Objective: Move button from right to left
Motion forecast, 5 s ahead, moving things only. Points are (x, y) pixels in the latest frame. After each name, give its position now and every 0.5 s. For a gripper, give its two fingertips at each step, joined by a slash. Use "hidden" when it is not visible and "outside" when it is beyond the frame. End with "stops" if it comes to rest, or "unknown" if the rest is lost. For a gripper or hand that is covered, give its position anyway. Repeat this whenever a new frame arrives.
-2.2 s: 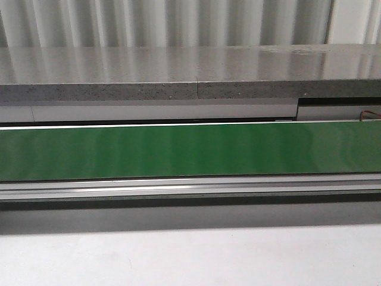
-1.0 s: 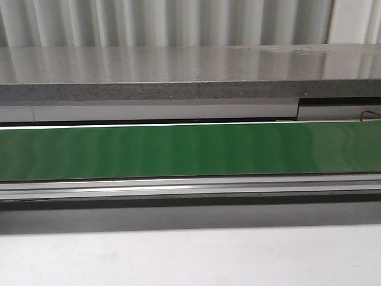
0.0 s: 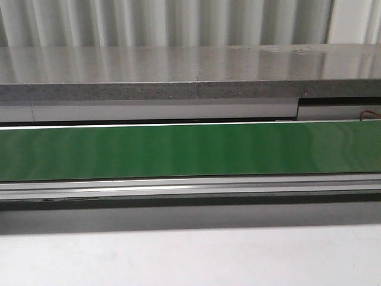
yellow-capped push button with blue base: hidden hidden hidden hidden hidden hidden hidden hidden (378, 122) (369, 125) (357, 130)

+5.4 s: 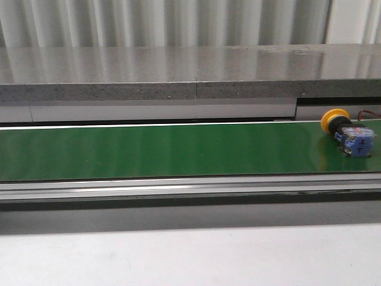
yellow-capped push button with blue base: (348, 133) (327, 133) (306, 134) (285, 135) (264, 135) (243, 136) (223, 136) (202, 137) (183, 137) (163, 138) (149, 138)
robot's left gripper: outside outside outside outside outside outside outside (105, 129)/(148, 115) (150, 141)/(193, 129) (135, 162)/(179, 160) (142, 160)/(164, 160)

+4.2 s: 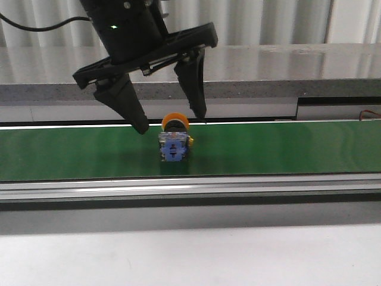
yellow-capped push button with blue base: (175, 138) (155, 138) (146, 138) (91, 83) hidden hidden hidden hidden hidden hidden hidden
robot's left gripper: (156, 150)/(201, 141) (140, 161)/(173, 160) (140, 158)/(162, 157) (81, 102)/(104, 102) outside outside outside outside outside outside outside

